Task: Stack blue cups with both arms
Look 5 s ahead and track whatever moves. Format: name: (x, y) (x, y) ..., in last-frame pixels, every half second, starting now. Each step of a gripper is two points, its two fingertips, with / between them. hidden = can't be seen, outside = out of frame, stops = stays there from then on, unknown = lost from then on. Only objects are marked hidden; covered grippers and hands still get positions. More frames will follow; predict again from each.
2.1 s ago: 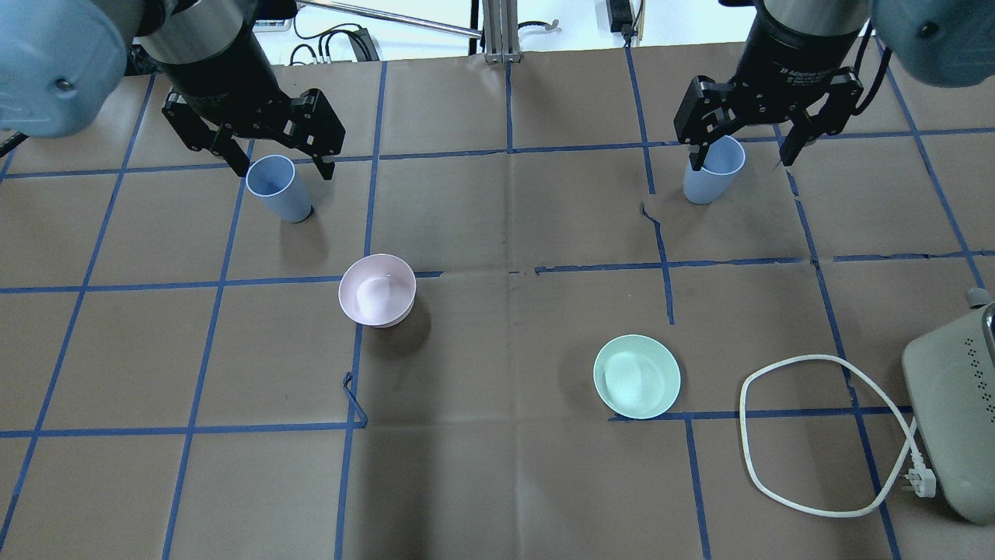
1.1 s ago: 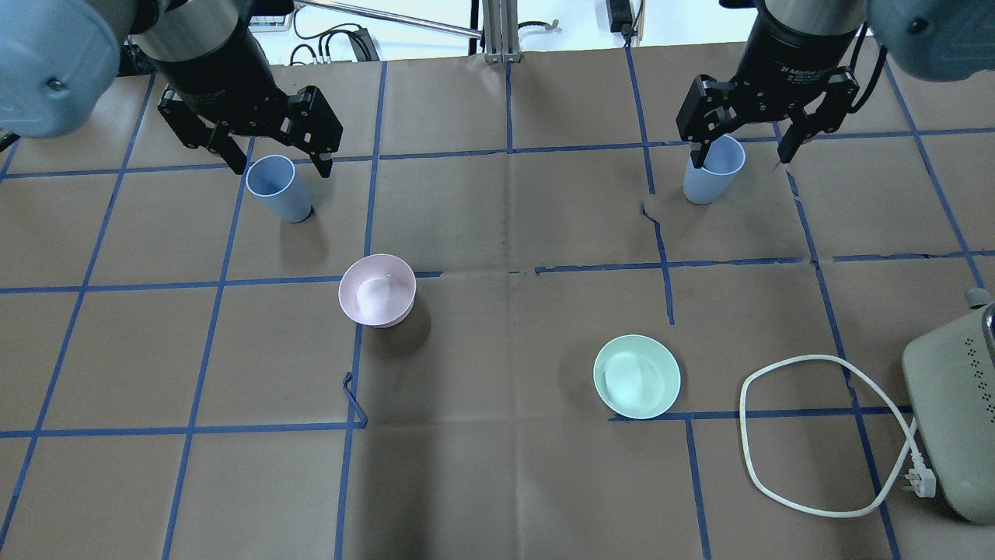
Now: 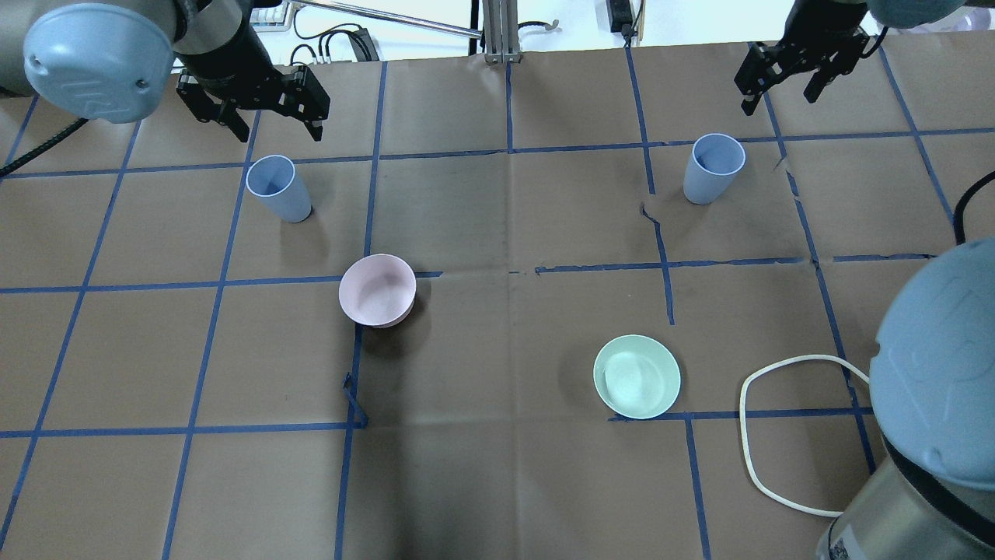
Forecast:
blue cup: (280, 188) (280, 188) (280, 189) (284, 191) (295, 187) (346, 178) (450, 174) (491, 173) stops
blue cup: (712, 168) (712, 168) (712, 168) (717, 155) (743, 123) (770, 101) (771, 110) (771, 114) (771, 114) (737, 106) (658, 102)
robot's left gripper: (245, 140)/(313, 138) (260, 138)/(317, 136) (271, 173)/(325, 171) (290, 187)/(324, 186) (305, 183)/(309, 182) (355, 160)/(359, 160) (472, 150)/(474, 150) (506, 172)/(514, 173) (475, 149)/(519, 151) (368, 118)/(440, 116) (296, 153)/(373, 150)
robot's right gripper: (748, 110)/(807, 99) (727, 146)/(781, 139) (721, 168)/(761, 164) (734, 161)/(744, 161) (768, 115)/(771, 114) (809, 95)/(812, 94) (806, 105)/(809, 105) (804, 108)/(807, 108) (803, 107)/(807, 107) (770, 97)/(773, 97) (660, 102)/(663, 102)

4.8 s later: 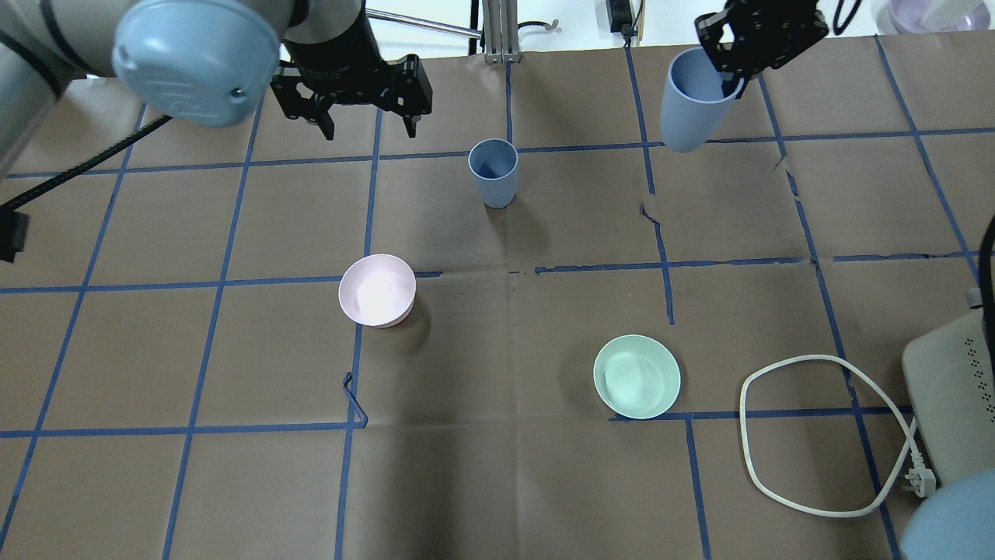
blue cup: (696, 98) (605, 107) (504, 106) (488, 122) (489, 138) (491, 150) stops
robot's left gripper: (324, 139)/(399, 136) (268, 170)/(347, 166) (244, 184)/(326, 178) stops
robot's right gripper: (710, 97)/(713, 97) (602, 105)/(605, 105) (526, 103)/(529, 103) (514, 123)/(517, 123) (514, 141)/(517, 142) (501, 137)/(525, 140) (501, 106)/(563, 115) (607, 116)/(682, 118) (678, 167)/(761, 170) (679, 180)/(761, 183) (682, 181)/(765, 184)

